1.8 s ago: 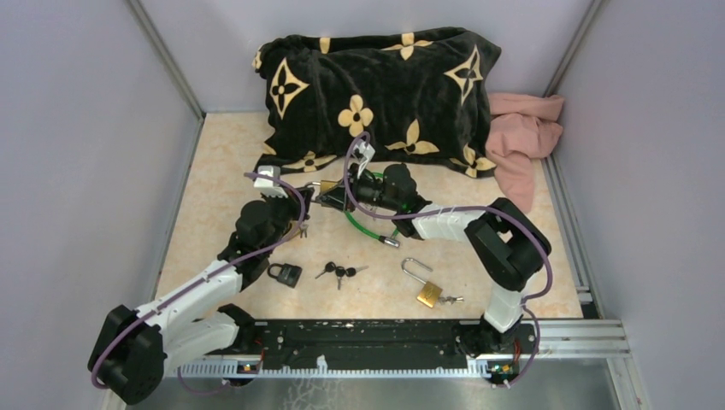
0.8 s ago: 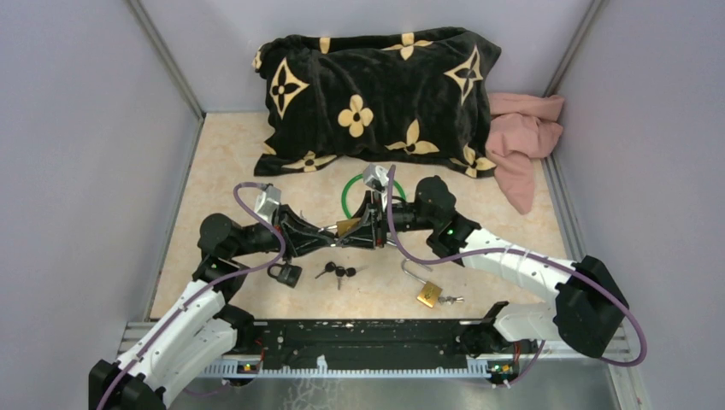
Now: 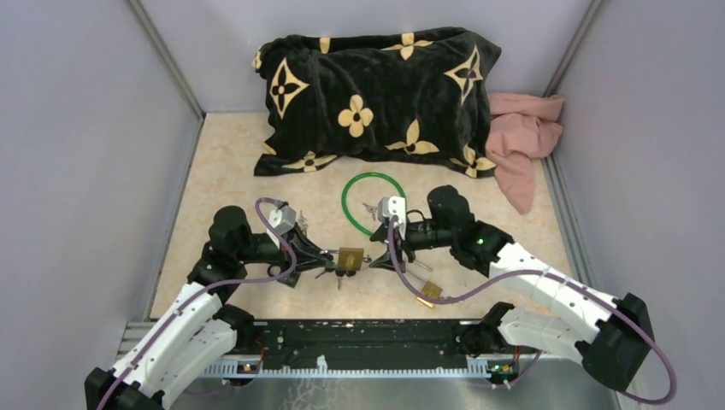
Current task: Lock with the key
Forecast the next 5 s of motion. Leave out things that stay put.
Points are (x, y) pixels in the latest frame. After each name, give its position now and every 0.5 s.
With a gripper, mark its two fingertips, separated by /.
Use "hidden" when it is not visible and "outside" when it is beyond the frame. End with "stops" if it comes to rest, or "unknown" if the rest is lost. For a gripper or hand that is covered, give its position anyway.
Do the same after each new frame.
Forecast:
large brass padlock: (344, 258) (344, 258) (338, 251) (337, 258) (340, 266) (340, 267) (340, 267) hidden (357, 297) stops
silver keys of large padlock: (368, 259) (368, 259) (383, 251) (384, 262) (379, 279) (382, 291) (384, 300) stops
robot's left gripper: (333, 260)/(333, 260) (332, 260)/(332, 260) (330, 258)/(330, 258) (324, 248)/(324, 248) (337, 268)/(337, 268) (337, 265)/(337, 265) (337, 264)/(337, 264) (337, 265)/(337, 265) (327, 246)/(338, 257) (306, 227)/(323, 233) (306, 226)/(323, 233)
robot's right gripper: (369, 263)/(370, 240) (364, 268)/(364, 248) (363, 257)/(363, 256) (386, 234)/(386, 233) (382, 297)/(385, 295) (347, 282)/(358, 247) (342, 275)/(346, 238) (341, 270)/(343, 251) (353, 290)/(358, 267) (352, 315)/(359, 294) (350, 306)/(364, 273)

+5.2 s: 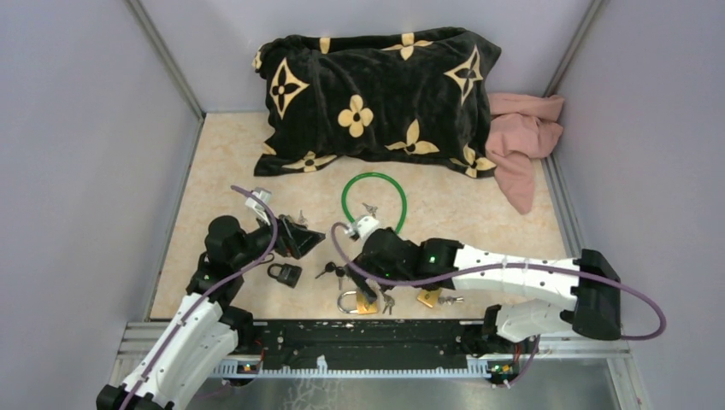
long-shackle brass padlock: (423, 283) (420, 283) (412, 282) (406, 277) (400, 267) (392, 255) (384, 243) (362, 240) (355, 241) (343, 237) (344, 248)
silver keys of long-shackle padlock: (451, 299) (448, 297) (441, 293) (436, 285) (435, 276) hidden hidden hidden hidden (371, 236) (373, 245)
robot's left gripper: (306, 226)/(323, 233) (308, 227)/(324, 235) (312, 229)/(326, 238) (312, 229)/(326, 238) (312, 229)/(326, 239) (313, 230)/(326, 240) (344, 233)/(344, 267) (346, 237)/(347, 256) (342, 242)/(342, 243) (333, 247)/(333, 248) (332, 254)/(332, 254)
robot's right gripper: (361, 287)/(388, 263) (423, 287)/(451, 295) (421, 290)/(445, 298) (405, 278)/(431, 274) (405, 278)/(428, 278) (404, 281)/(416, 282) (395, 255)/(409, 255) (362, 252)/(376, 249) (352, 253)/(376, 244) (368, 262)/(385, 235) (350, 260)/(356, 233)

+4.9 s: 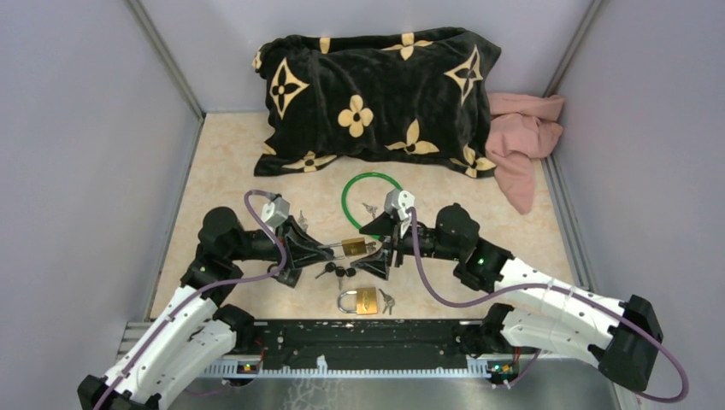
long-shackle brass padlock: (344, 248) (343, 248) (342, 245) (341, 239) (341, 237) (344, 238) (344, 232) (344, 218) (344, 206) (341, 194) (344, 211)
robot's left gripper: (332, 253)/(332, 254) (333, 256)/(333, 256) (330, 244)/(330, 259) (322, 231)/(325, 247) (322, 235)/(323, 256) (324, 243)/(324, 243) (327, 239)/(327, 239) (330, 225)/(330, 225) (334, 212)/(334, 212) (331, 189)/(331, 189) (335, 212)/(336, 215)
robot's right gripper: (351, 260)/(359, 230) (344, 254)/(345, 247) (346, 250)/(347, 245) (347, 244)/(347, 239) (349, 241)/(349, 237) (350, 242)/(350, 238) (346, 237)/(346, 232) (342, 224)/(343, 219) (340, 209)/(341, 204) (332, 199)/(334, 195) (338, 219)/(339, 214)

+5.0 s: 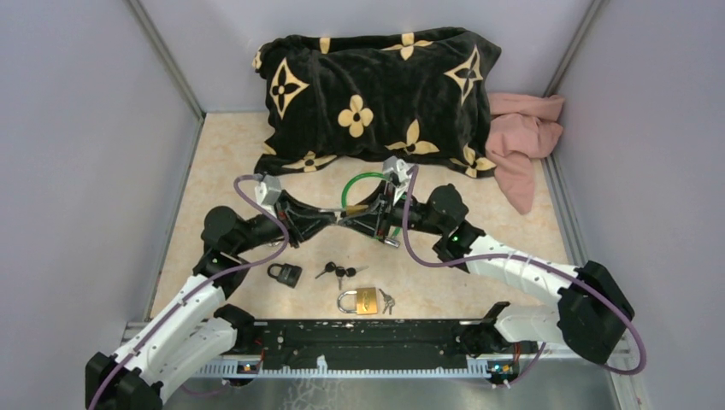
long-shackle brass padlock: (344, 213) (341, 240) (339, 262) (338, 265) (335, 262) (323, 246) (318, 243) (322, 248) stops
silver keys of long-shackle padlock: hidden hidden (366, 267) (365, 267) (367, 262) (387, 239) (360, 236) (345, 241) (343, 244) stops
robot's left gripper: (336, 216)/(337, 219) (341, 245)/(341, 246) (335, 263)/(335, 264) (335, 266)/(335, 267) (332, 262)/(332, 263) (322, 243)/(323, 244) (319, 243)/(322, 242) (307, 242)/(328, 238) (295, 227)/(318, 225) (265, 209)/(291, 206) (248, 210)/(275, 205)
robot's right gripper: (338, 222)/(339, 217) (338, 249)/(339, 242) (367, 266)/(372, 239) (362, 269)/(364, 248) (369, 258)/(369, 255) (389, 233)/(390, 232) (356, 236)/(357, 234) (342, 235)/(343, 234) (334, 238)/(342, 233) (332, 223)/(357, 205) (446, 217)/(481, 224)

